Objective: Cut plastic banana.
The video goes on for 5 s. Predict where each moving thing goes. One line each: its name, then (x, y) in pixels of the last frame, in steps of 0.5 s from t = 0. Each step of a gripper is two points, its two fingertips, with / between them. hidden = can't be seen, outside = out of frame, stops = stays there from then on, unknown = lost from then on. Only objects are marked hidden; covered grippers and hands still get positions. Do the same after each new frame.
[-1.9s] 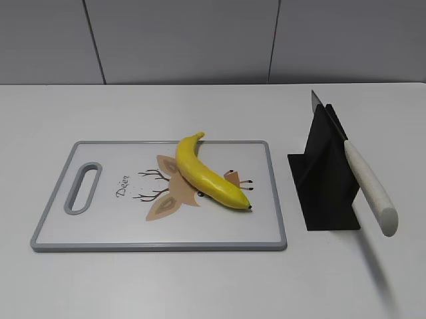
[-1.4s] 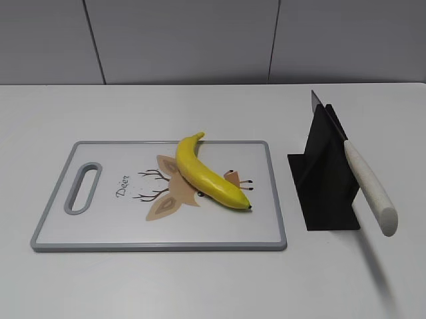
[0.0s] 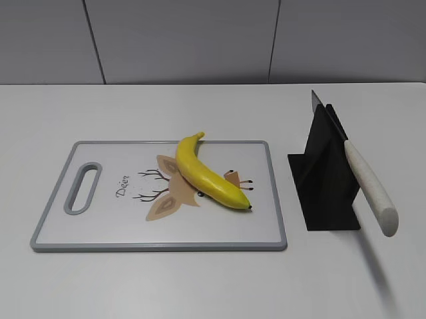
knife with white handle: (351, 158) (351, 158) (351, 158) (351, 158) (351, 158) (356, 151) (364, 141) (350, 124) (318, 105) (259, 124) (240, 112)
robot's left gripper: outside outside outside outside outside outside outside outside outside outside (74, 76)/(78, 114)
robot's right gripper: outside outside outside (351, 194)/(397, 188) (343, 209)/(384, 203) (354, 212)/(370, 209) (369, 178)/(385, 176) (375, 131)/(389, 126) (326, 113)/(334, 104) (293, 135)/(296, 127) (284, 123)/(283, 115)

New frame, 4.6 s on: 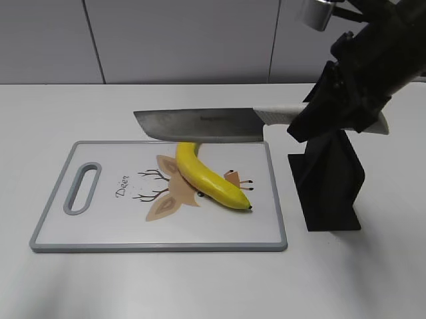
knife with white handle: (256, 123) (238, 111) (226, 103) (222, 100) (219, 104) (214, 115) (213, 124) (216, 141) (218, 154) (216, 151) (214, 140)
robot's left gripper: outside (84, 78)/(86, 115) (132, 84)/(130, 117) (145, 112)/(145, 114) (140, 117)/(140, 117) (141, 113)/(141, 113) (150, 135)/(150, 135) (157, 157)/(157, 157) (163, 172)/(163, 172) (163, 172)/(163, 172) (156, 157)/(156, 157)
robot's right gripper: (293, 132)/(296, 124) (281, 119)/(280, 111) (265, 107)/(263, 99) (264, 101)/(263, 93) (266, 121)/(265, 113) (269, 126)/(268, 117) (272, 145)/(271, 137) (271, 156)/(270, 148) (272, 172)/(270, 164) (272, 172)/(271, 164) (265, 147)/(264, 139)

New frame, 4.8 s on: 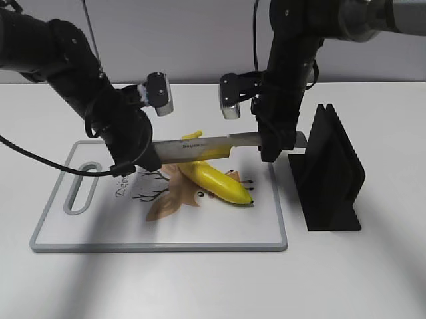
knife with white handle: (214, 148) (213, 123) (218, 106) (229, 101) (257, 122) (291, 114) (328, 95) (364, 106) (385, 114) (383, 116) (381, 118)
robot's left gripper: (158, 167)/(158, 167) (150, 137)/(150, 137) (153, 111)/(151, 137) (151, 85)/(154, 114) (128, 38)/(142, 69) (62, 9)/(89, 37) outside/(4, 43) outside outside stops
robot's right gripper: (267, 158)/(266, 151) (262, 130)/(261, 121) (268, 116)/(268, 107) (283, 121)/(283, 113) (294, 126)/(296, 118) (325, 129)/(329, 120) (344, 116)/(355, 110) (391, 127)/(407, 125) (401, 137)/(417, 136) (393, 139)/(409, 138) (387, 143)/(403, 142)

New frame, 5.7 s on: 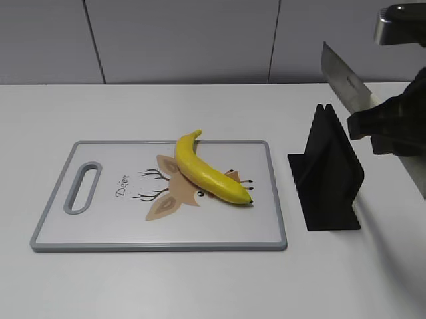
knife with white handle: (379, 123) (367, 137) (361, 142) (356, 151) (352, 157) stops
robot's right gripper: (377, 145)/(394, 144) (357, 157)/(373, 157) (358, 165)/(374, 165) (351, 180)/(367, 179) (346, 180)/(370, 178) (331, 168)/(382, 166) (364, 94)/(421, 83) (412, 206)/outside outside outside outside

